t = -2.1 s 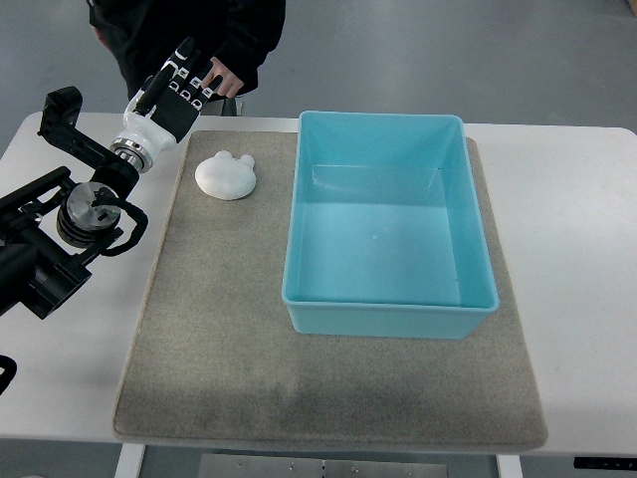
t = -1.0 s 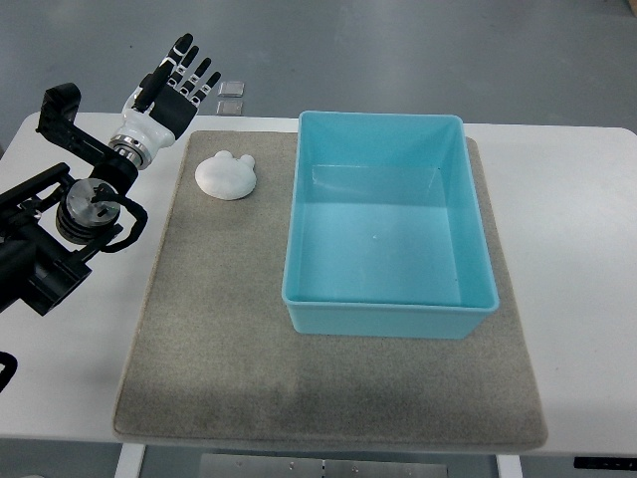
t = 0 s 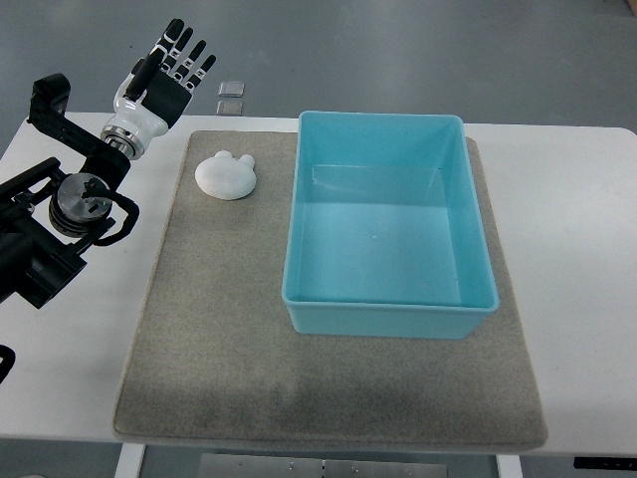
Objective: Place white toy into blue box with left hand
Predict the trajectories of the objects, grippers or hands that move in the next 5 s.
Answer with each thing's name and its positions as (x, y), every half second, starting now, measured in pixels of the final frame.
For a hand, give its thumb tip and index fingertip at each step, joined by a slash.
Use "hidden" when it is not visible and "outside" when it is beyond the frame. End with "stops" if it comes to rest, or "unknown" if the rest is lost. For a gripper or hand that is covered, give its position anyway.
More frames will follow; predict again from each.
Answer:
white plush toy: (225, 176) (225, 176) (225, 176) (225, 176) (225, 176) (225, 176) (225, 176) (225, 176) (225, 176) (224, 174) (249, 96)
left robot hand: (160, 51)/(179, 20) (184, 71)/(195, 32) (207, 91)/(210, 43) (231, 112)/(226, 55) (224, 145)/(231, 60) (208, 191)/(237, 117) (209, 203)/(241, 135) (221, 204)/(253, 149) (223, 203)/(253, 159) (225, 194)/(247, 163) (254, 115)/(267, 81)

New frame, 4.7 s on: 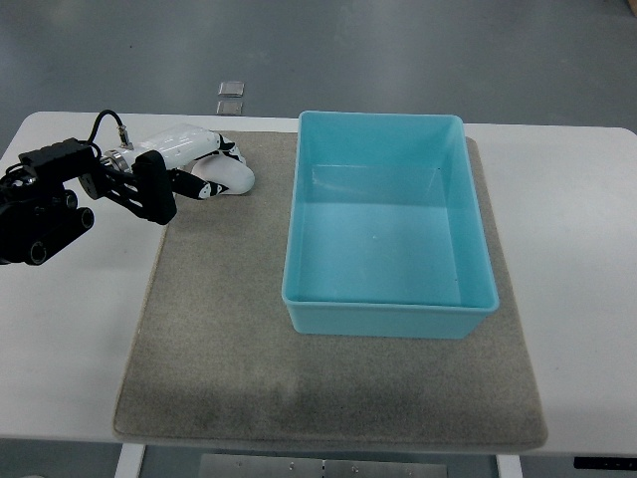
white plush toy: (223, 172) (265, 53) (318, 138) (372, 224) (382, 243) (384, 249) stops
left robot hand: (227, 188)/(244, 162) (270, 74)/(281, 35) (318, 158)/(339, 127) (367, 243)/(396, 219) (378, 207)/(399, 159) (382, 148)/(390, 70) (354, 83)/(348, 0) (216, 1)/(192, 0) (166, 13)/(154, 4) (166, 31)/(165, 14) (166, 48)/(177, 24)

